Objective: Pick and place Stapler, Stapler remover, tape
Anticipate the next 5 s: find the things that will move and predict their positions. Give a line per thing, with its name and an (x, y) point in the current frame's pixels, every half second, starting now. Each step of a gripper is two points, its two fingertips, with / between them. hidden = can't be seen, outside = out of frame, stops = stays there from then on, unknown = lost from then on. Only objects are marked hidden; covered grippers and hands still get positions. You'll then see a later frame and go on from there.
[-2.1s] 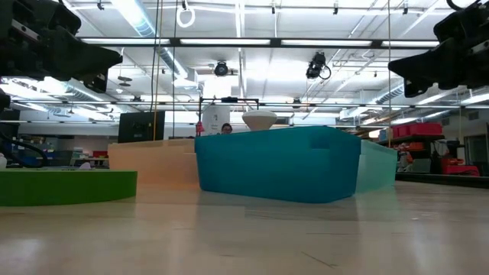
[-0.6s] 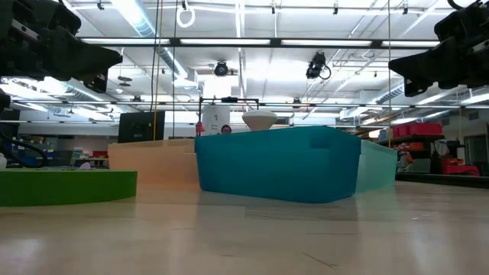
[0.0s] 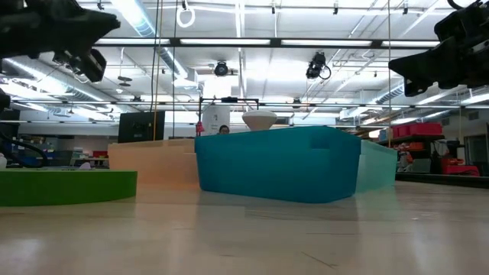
robot's left gripper: (116, 19)/(114, 16) (132, 13)/(132, 13) (142, 51)/(142, 50) (103, 92)/(102, 91) (93, 118)/(89, 113) (93, 138)/(76, 132) (92, 156)/(65, 154) (92, 181)/(60, 188) (93, 176)/(63, 183) (91, 176)/(65, 182) (86, 177)/(67, 181)

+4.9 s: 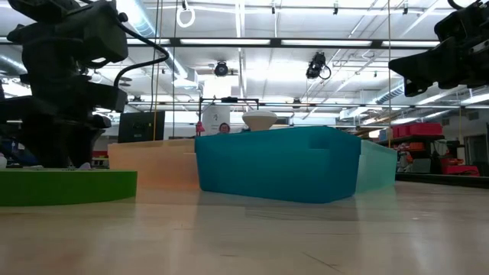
lilac staple remover: (80, 173) (80, 173) (83, 170) (110, 148) (138, 127) (166, 106) (178, 100) (204, 92) (242, 92) (253, 99) (254, 99)
robot's left gripper: (87, 177)/(66, 181) (84, 177)/(70, 180) (88, 176)/(78, 178) (118, 148)/(110, 147) (151, 120)/(145, 119) (174, 107)/(171, 106) (175, 110)/(173, 109) (209, 86)/(207, 80) (251, 94)/(248, 87) (258, 101)/(255, 93) (260, 104)/(254, 89)

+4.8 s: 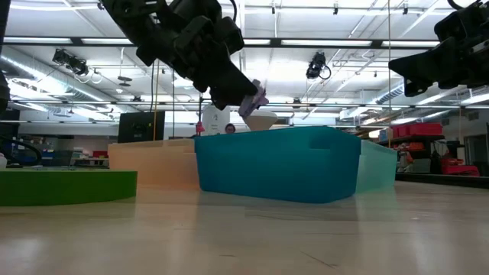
green tape roll: (63, 187) (63, 187) (63, 187) (63, 187) (63, 187) (63, 187) (63, 187) (63, 187) (64, 170) (99, 121) (160, 88)
robot's left gripper: (259, 103)/(255, 91) (259, 103)/(253, 87) (221, 94)/(209, 73) (149, 100)/(133, 73) (120, 109)/(98, 86) (107, 153)/(88, 143) (106, 177)/(87, 178) (106, 186)/(89, 188) (98, 186)/(88, 186) (128, 138)/(122, 133) (182, 108)/(178, 105)

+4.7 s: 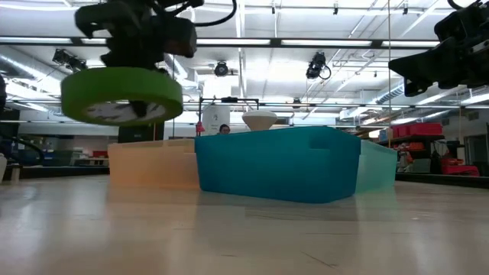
green tape roll: (122, 96) (185, 83) (247, 69) (295, 57) (317, 95) (327, 114) hidden hidden hidden hidden hidden
robot's left gripper: (151, 120)/(146, 116) (208, 100)/(206, 97) (255, 76)/(256, 74) (291, 60)/(292, 58) (308, 95)/(311, 95) (318, 112)/(321, 113) (314, 114)/(321, 116) (305, 105)/(315, 107) (286, 92)/(291, 90) (243, 81)/(246, 73) (211, 74)/(213, 63)

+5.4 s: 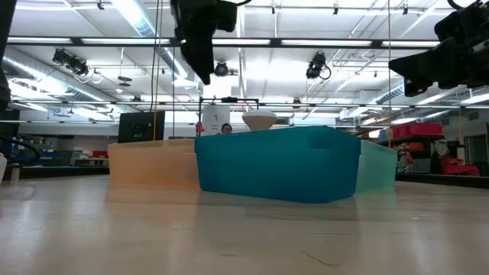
robot's left gripper: (210, 82)/(213, 72) (164, 93)/(169, 78) (110, 94)/(108, 76) (66, 89)/(68, 65) (13, 78)/(0, 48) outside outside outside outside outside outside

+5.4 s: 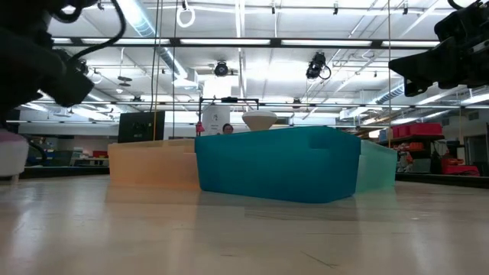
pink and white stapler: (8, 154) (46, 124) (119, 122) (134, 109) (150, 97) (165, 84) (169, 114) (170, 138) (170, 157) stops
orange plastic bin: (162, 164) (162, 164) (162, 164) (166, 164) (169, 163) stops
robot's left gripper: outside (81, 117)/(85, 112) (142, 103)/(146, 98) (155, 89)/(159, 83) (172, 75)/(173, 69) (182, 67)/(178, 62) (189, 95)/(181, 93) (185, 124)/(175, 123) (193, 121)/(172, 121) (189, 79)/(169, 68) (161, 42)/(117, 9)

